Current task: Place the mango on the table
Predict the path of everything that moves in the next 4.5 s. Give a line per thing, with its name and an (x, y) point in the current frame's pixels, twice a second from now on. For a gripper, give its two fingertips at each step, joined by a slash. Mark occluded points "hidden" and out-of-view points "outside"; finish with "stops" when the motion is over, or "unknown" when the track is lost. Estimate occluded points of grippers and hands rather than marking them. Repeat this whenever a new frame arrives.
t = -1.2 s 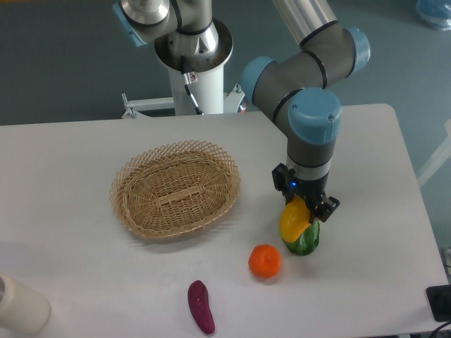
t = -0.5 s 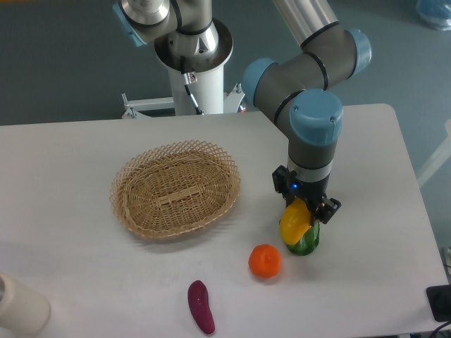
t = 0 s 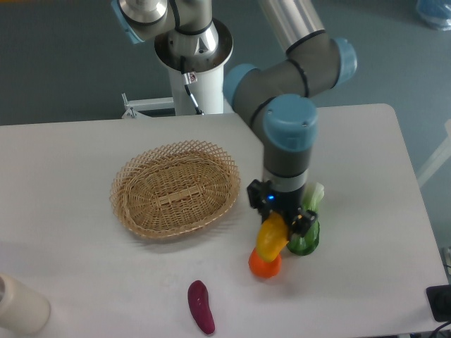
yellow mango: (273, 236) (219, 260) (168, 266) (123, 263) (119, 266) (115, 269) stops
gripper: (288, 236)/(270, 225) (228, 264)/(210, 253) (177, 271)/(161, 258) (132, 268)/(120, 254) (121, 271)/(110, 257) (124, 275)/(103, 250) (142, 277)/(116, 251) (227, 260)/(193, 238) (287, 244)/(253, 220) (316, 236)/(283, 211)

